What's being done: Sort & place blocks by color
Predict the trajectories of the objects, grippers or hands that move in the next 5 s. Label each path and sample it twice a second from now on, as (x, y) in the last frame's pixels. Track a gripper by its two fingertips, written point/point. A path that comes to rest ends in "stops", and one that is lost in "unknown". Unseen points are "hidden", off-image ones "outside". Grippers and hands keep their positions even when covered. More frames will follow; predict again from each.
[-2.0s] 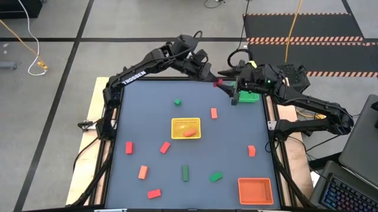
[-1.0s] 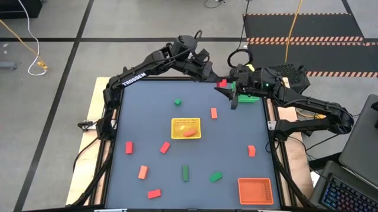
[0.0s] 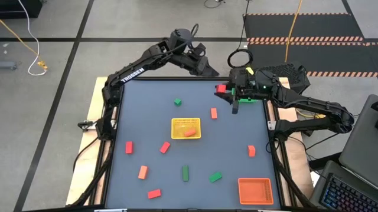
small red block: (221, 88) (235, 113) (249, 138) (258, 165) (260, 188) (259, 191) (256, 190) (252, 190) stops
robot's left gripper: (215, 75)/(218, 75) (208, 63)/(209, 65) (210, 75)/(211, 78) (206, 86)/(207, 90) (204, 87)/(206, 92) (201, 93)/(202, 99) (201, 93)/(202, 99) (200, 88)/(203, 94) (200, 90)/(204, 96) stops
robot's right gripper: (215, 92)/(215, 87) (224, 107)/(223, 103) (246, 145)/(245, 143) (260, 173)/(263, 172) (262, 196)/(267, 193) (257, 199)/(262, 198) (257, 199)/(264, 197) (252, 182)/(258, 181) (235, 150)/(239, 150) (223, 117)/(226, 116) (231, 121)/(235, 118)

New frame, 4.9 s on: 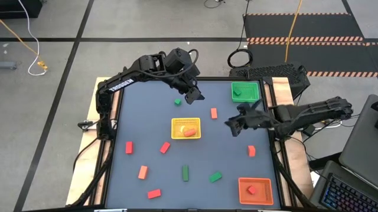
orange block: (252, 151) (252, 151) (252, 151) (252, 151) (253, 151) (245, 150) (221, 130) (205, 123) (194, 124) (184, 127) (183, 127)
robot's left gripper: (201, 93)/(204, 98) (201, 92)/(204, 97) (199, 93)/(202, 99) (199, 93)/(202, 99) (199, 93)/(202, 99) (197, 93)/(200, 98) (194, 87)/(198, 92) (187, 91)/(192, 94) (177, 94)/(183, 98) (177, 93)/(182, 98) (179, 91)/(184, 96)
robot's right gripper: (225, 122)/(229, 119) (249, 143)/(256, 139) (246, 148)/(256, 145) (246, 150)/(255, 148) (249, 151)/(256, 150) (240, 149)/(244, 149) (215, 132)/(217, 129) (201, 125)/(202, 122) (194, 126)/(195, 122) (194, 120)/(197, 116) (207, 106)/(212, 102)

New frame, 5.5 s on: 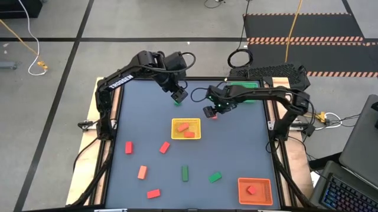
orange block: (214, 113) (214, 113) (213, 113) (216, 115) (201, 108) (195, 119) (192, 131) (192, 135) stops
orange block: (190, 134) (190, 134) (190, 134) (190, 134) (190, 134) (190, 134) (186, 135) (181, 135) (181, 135) hidden hidden
robot's left gripper: (177, 91)/(182, 97) (178, 95)/(183, 101) (178, 96)/(183, 102) (178, 96)/(184, 101) (183, 91)/(189, 95) (177, 94)/(183, 99) (178, 99)/(184, 104) (178, 103)/(185, 108) (178, 122)/(187, 124) (167, 145)/(175, 149) (162, 148)/(169, 152)
robot's right gripper: (210, 115)/(218, 112) (209, 117)/(217, 115) (209, 115)/(215, 113) (214, 116)/(217, 114) (200, 107)/(203, 106) (190, 126)/(193, 124) (189, 127)/(194, 124) (194, 128)/(196, 123) (216, 127)/(214, 120) (224, 125)/(221, 117) (225, 125)/(222, 118)

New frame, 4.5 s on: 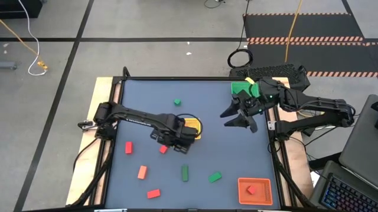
long red block: (165, 147) (165, 147) (164, 147) (164, 147) (177, 131) (188, 115) (191, 105) (188, 107) (185, 110) (186, 112) (190, 111)
robot's left gripper: (167, 145)/(175, 149) (162, 148)/(169, 152) (160, 148)/(167, 152) (162, 148)/(166, 150) (170, 143)/(175, 144) (191, 102)/(193, 102) (194, 108)/(197, 110) (187, 109)/(190, 112) (184, 111)/(188, 114) (187, 114)/(190, 118) (186, 115)/(190, 121)
robot's right gripper: (224, 125)/(221, 117) (225, 125)/(222, 118) (223, 122)/(221, 115) (219, 122)/(218, 115) (220, 123)/(218, 116) (217, 108)/(213, 101) (200, 110)/(202, 106) (194, 107)/(196, 105) (184, 108)/(188, 106) (184, 111)/(187, 109) (188, 110)/(189, 109)

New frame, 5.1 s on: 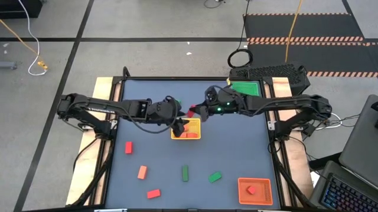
small red block: (252, 190) (252, 190) (252, 190) (252, 190) (252, 190) (245, 194) stops
long red block: (191, 111) (230, 130) (252, 149) (269, 169) (268, 193) (261, 190) stops
long red block: (129, 147) (129, 147) (129, 147) (129, 147) (129, 147) (129, 147) (129, 147) (129, 147) (129, 147) (132, 146) (151, 137)
robot's left gripper: (186, 115)/(190, 121) (173, 116)/(179, 120) (154, 136)/(162, 138) (133, 152)/(140, 156) (128, 131)/(136, 135) (130, 134)/(139, 137) (123, 142)/(132, 144) (126, 146)/(135, 148) (127, 145)/(135, 147) (124, 146)/(132, 147) (129, 149)/(137, 150)
robot's right gripper: (190, 108)/(191, 107) (228, 130)/(228, 128) (259, 146)/(258, 144) (264, 173)/(264, 172) (266, 195)/(266, 194) (263, 192)/(263, 185) (257, 191)/(257, 184) (248, 177)/(246, 172) (247, 165)/(244, 160) (247, 165)/(244, 160) (246, 162)/(243, 157)

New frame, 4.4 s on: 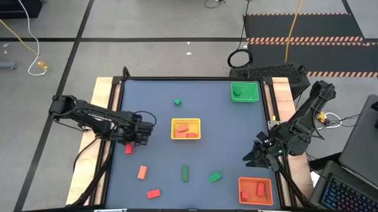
long red block: (129, 147) (147, 139) (166, 131) (184, 122) (192, 106) (197, 104) (197, 105) (201, 106) (207, 107) stops
robot's left gripper: (125, 145)/(134, 146) (128, 150)/(137, 150) (143, 148)/(147, 148) (185, 122)/(188, 121) (192, 103)/(193, 101) (199, 106)/(200, 103) (199, 104)/(200, 102) (201, 105)/(202, 103) (209, 106)/(209, 104) stops
robot's right gripper: (247, 165)/(244, 160) (246, 162)/(243, 157) (243, 158)/(241, 153) (240, 143)/(238, 138) (225, 127)/(227, 118) (214, 119)/(219, 109) (205, 114)/(209, 105) (201, 115)/(205, 105) (201, 114)/(205, 105) (203, 111)/(206, 105) (203, 111)/(206, 107)

